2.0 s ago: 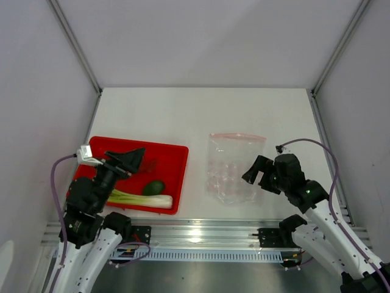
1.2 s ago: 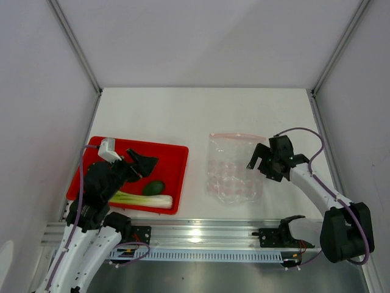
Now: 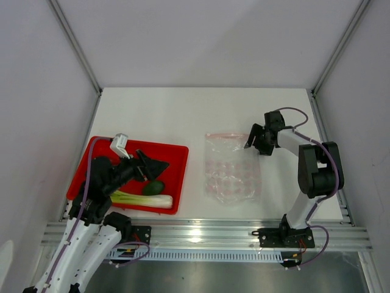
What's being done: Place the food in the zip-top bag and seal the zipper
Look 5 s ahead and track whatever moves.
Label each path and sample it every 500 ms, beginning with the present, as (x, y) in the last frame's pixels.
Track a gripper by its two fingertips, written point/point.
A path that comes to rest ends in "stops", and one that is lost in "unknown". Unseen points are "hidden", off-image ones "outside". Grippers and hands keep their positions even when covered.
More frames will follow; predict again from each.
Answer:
clear zip-top bag with pink dots: (233, 168) (232, 162) (225, 170) (219, 174) (217, 176) (210, 177) (209, 175) (211, 172) (211, 171) (211, 169) (211, 164)
robot's left gripper: (155, 162)/(168, 162) (155, 161)/(169, 162) (157, 140)/(171, 147) (179, 144)/(186, 151) (191, 156)/(196, 163) (198, 159)/(198, 159) (196, 154)/(196, 154) (201, 151)/(201, 151) (198, 155)/(198, 155) stops
robot's right gripper: (246, 148)/(258, 153) (247, 129)/(247, 129) (222, 142)/(222, 142) (216, 151)/(216, 151) (214, 154)/(214, 154) (211, 157)/(217, 151) (223, 150)/(241, 147) (195, 178)/(211, 171) (189, 180)/(204, 174) (190, 177)/(200, 174) (200, 175)/(200, 175)

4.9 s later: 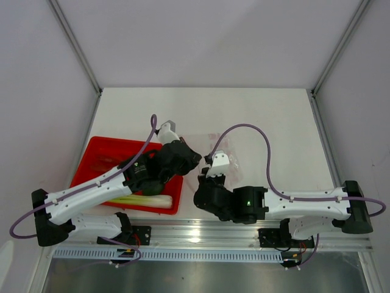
clear zip-top bag with pink dots: (210, 164) (214, 166) (212, 168) (209, 169) (206, 170) (211, 167) (224, 161) (236, 162) (239, 160) stops
robot's left gripper: (200, 156)/(200, 156) (183, 159)/(203, 158) (171, 165)/(187, 169) (182, 176)/(199, 179) (198, 175)/(198, 175) (205, 173)/(205, 173) (208, 170)/(208, 170) (204, 165)/(220, 172) (163, 155)/(183, 149) (143, 169)/(156, 153) (143, 177)/(149, 158)
robot's right gripper: (199, 176)/(199, 176) (210, 174)/(210, 174) (210, 174)/(210, 174) (205, 174)/(205, 174) (210, 165)/(218, 164) (216, 163)/(216, 163) (232, 151)/(232, 151) (241, 157)/(241, 157) (242, 154)/(242, 154) stops

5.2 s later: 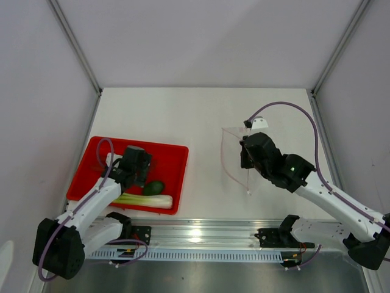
clear zip-top bag with pink dots: (241, 157) (241, 157) (242, 157) (242, 157) (240, 153) (237, 149) (235, 147) (230, 148) (223, 151) (226, 153) (229, 154)
red toy lobster: (122, 165) (122, 164) (126, 159) (134, 149) (160, 147) (180, 161) (186, 180) (198, 183) (199, 180) (201, 174) (202, 172)
celery stalk: (135, 199) (135, 199) (135, 195) (134, 191) stops
red plastic tray: (130, 175) (130, 175) (132, 171) (134, 167) stops
robot's left gripper: (145, 176)/(150, 158) (149, 175)/(150, 157) (151, 171)/(151, 165) (150, 170)/(150, 165) (160, 168)/(162, 165) (171, 197)/(173, 195) (168, 213)/(170, 212) (179, 209)/(183, 207) (181, 208)/(184, 206) (187, 200)/(191, 197) (191, 195)/(195, 193)
robot's right gripper: (242, 153)/(242, 153) (242, 153)/(242, 153) (243, 153)/(243, 153) (243, 153)/(243, 153) (241, 151)/(241, 151) (244, 141)/(244, 141) (241, 140)/(241, 140) (234, 142)/(234, 142) (226, 149)/(226, 149) (222, 153)/(222, 153) (219, 157)/(219, 157)

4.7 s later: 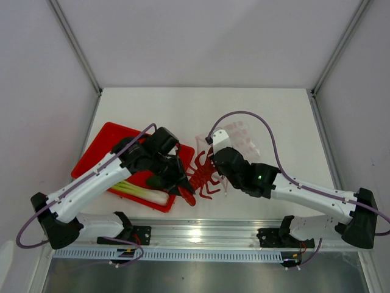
clear zip-top bag with pink dots: (227, 154) (231, 154) (232, 154) (230, 154) (225, 153) (222, 154) (218, 156) (218, 159) (215, 161) (210, 165) (202, 172)
red toy lobster: (203, 172) (201, 173) (196, 177) (195, 176) (196, 172) (195, 170) (195, 169) (196, 167) (197, 168) (198, 172) (196, 177)
robot's left gripper: (190, 196)/(194, 193) (187, 196)/(191, 193) (180, 201)/(184, 198) (179, 198)/(183, 195) (182, 194)/(186, 191) (181, 192)/(185, 190) (182, 188)/(186, 186) (185, 186)/(190, 184) (187, 187)/(191, 185) (189, 191)/(194, 190) (183, 189)/(204, 182)
robot's right gripper: (218, 156)/(218, 156) (221, 155)/(221, 155) (223, 156)/(223, 156) (219, 157)/(219, 157) (215, 161)/(215, 161) (209, 161)/(209, 161) (207, 165)/(207, 165) (205, 168)/(205, 168) (205, 165)/(205, 165) (203, 167)/(203, 167) (200, 167)/(200, 167)

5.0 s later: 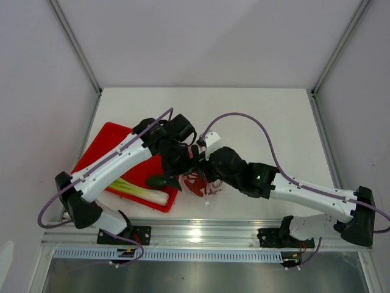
clear zip-top bag with pink dots: (202, 172) (203, 166) (211, 167) (225, 167) (225, 168) (230, 168) (231, 166) (231, 166) (232, 165) (232, 165) (231, 161)
red toy lobster: (196, 178) (201, 175) (212, 177) (228, 174) (228, 175) (233, 175) (234, 174) (234, 173) (235, 173) (234, 173) (232, 169)
celery stalk: (134, 190) (134, 190) (134, 190) (134, 190) (134, 190) (134, 190) (134, 191) (133, 192) (134, 183) (138, 166) (154, 151)
dark green avocado: (157, 181) (157, 181) (157, 181) (157, 181) (157, 181) (157, 181) (158, 176) (158, 172) (159, 176) (160, 173) (160, 172)
robot's left gripper: (183, 189)/(204, 182) (177, 185)/(198, 179) (170, 177)/(188, 178) (145, 181)/(164, 169) (144, 197)/(158, 179) (142, 200)/(153, 182) (145, 200)/(151, 190) (145, 202)/(151, 194) (146, 194)/(147, 192) (145, 174)/(146, 173) (158, 164)/(158, 163)
robot's right gripper: (200, 167)/(200, 167) (206, 162)/(206, 162) (217, 162)/(217, 162) (236, 157)/(236, 157) (238, 159)/(238, 159) (241, 157)/(241, 157) (242, 155)/(242, 155) (243, 155)/(243, 155) (242, 156)/(242, 156) (242, 155)/(242, 155) (240, 152)/(240, 152)

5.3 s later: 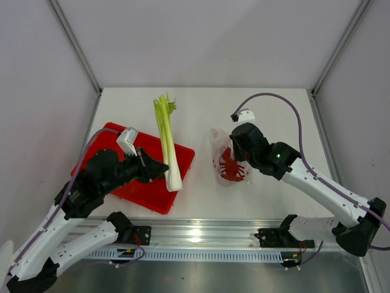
clear zip-top bag with pink dots: (230, 157) (222, 159) (215, 161) (214, 160) (218, 158) (221, 153) (227, 148) (226, 149) (227, 151) (225, 156) (224, 157)
red toy lobster: (230, 165) (219, 168) (212, 171) (211, 172) (216, 169) (220, 163) (226, 156) (222, 156) (222, 157) (222, 163) (223, 166)
celery stalk: (168, 143) (183, 118) (199, 104) (214, 109) (212, 115) (198, 142) (209, 197) (213, 201) (214, 194) (214, 190) (215, 187)
robot's left gripper: (168, 166)/(168, 166) (184, 143)/(185, 143) (198, 137)/(198, 137) (213, 142)/(213, 142) (209, 143)/(209, 144) (195, 179)/(196, 180) (194, 219)/(194, 219) (203, 219)/(203, 219) (203, 210)/(203, 210) (204, 204)/(204, 204) (205, 197)/(206, 197)
robot's right gripper: (238, 147)/(238, 147) (222, 149)/(222, 149) (216, 151)/(216, 151) (217, 148)/(217, 148) (221, 148)/(221, 148) (226, 140)/(226, 140) (231, 138)/(231, 138) (231, 138)/(231, 138) (229, 144)/(229, 144) (228, 150)/(228, 150) (229, 153)/(229, 153)

